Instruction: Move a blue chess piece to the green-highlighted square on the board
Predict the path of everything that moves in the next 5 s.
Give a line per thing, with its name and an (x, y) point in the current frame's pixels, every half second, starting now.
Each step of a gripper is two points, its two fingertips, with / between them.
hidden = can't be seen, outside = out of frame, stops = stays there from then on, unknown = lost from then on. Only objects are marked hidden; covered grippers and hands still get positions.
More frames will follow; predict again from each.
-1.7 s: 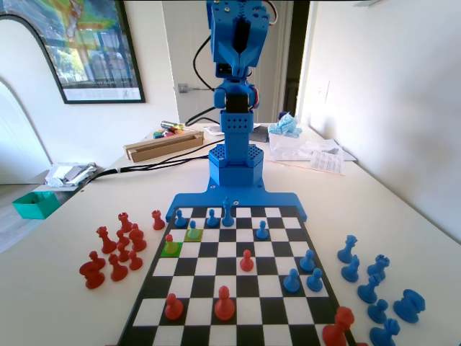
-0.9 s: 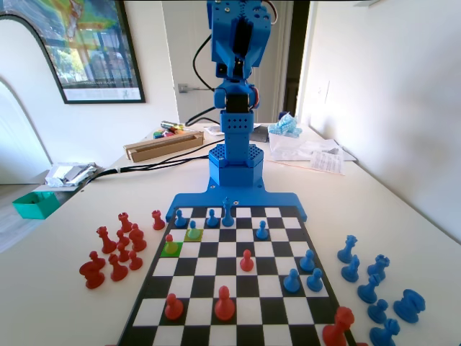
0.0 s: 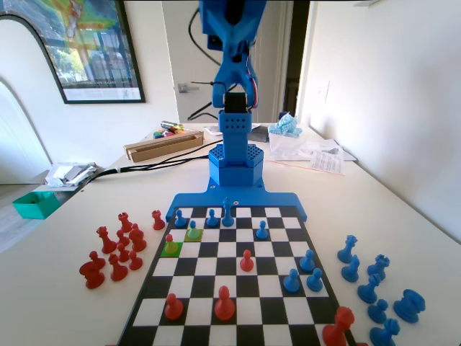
red pawn: (170, 244) (170, 244) (170, 244) (170, 244) (170, 244) (170, 244) (170, 244) (169, 243) (157, 243) (114, 251) (105, 272)
gripper: (222, 78)/(223, 78) (163, 134)/(163, 134) (129, 208)/(129, 208) (141, 241)/(151, 245) (155, 247)/(165, 251) (163, 253)/(173, 256) (161, 257)/(170, 260) (162, 258)/(164, 259) (158, 250)/(160, 250) (105, 265)/(106, 266) (95, 289)/(97, 290)

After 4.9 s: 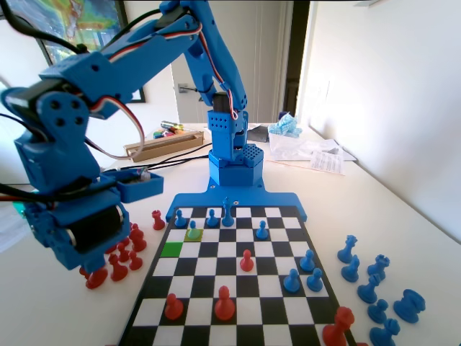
red pawn: (98, 271) (122, 276) (125, 280) stops
gripper: (88, 286)/(89, 287) (116, 289)/(118, 290) (114, 293)/(121, 297) (126, 257)/(134, 261) (148, 228)/(157, 231) (173, 231)/(181, 234) (181, 233)/(189, 236) (187, 235)/(195, 238) (186, 240)/(194, 243) (188, 242)/(196, 245) (188, 245)/(192, 246)

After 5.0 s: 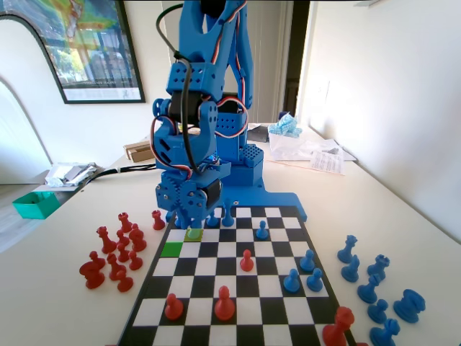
blue pawn: (193, 231) (193, 231) (183, 233) (172, 243) stops
gripper: (188, 245)/(192, 246) (189, 244)/(190, 244) (179, 246)/(181, 246) (167, 252)/(169, 253) (164, 259)/(167, 260) (163, 255)/(172, 259) (168, 199)/(177, 201) (217, 117)/(225, 117) (234, 104)/(239, 105) (238, 102)/(240, 103) (233, 90)/(233, 90)

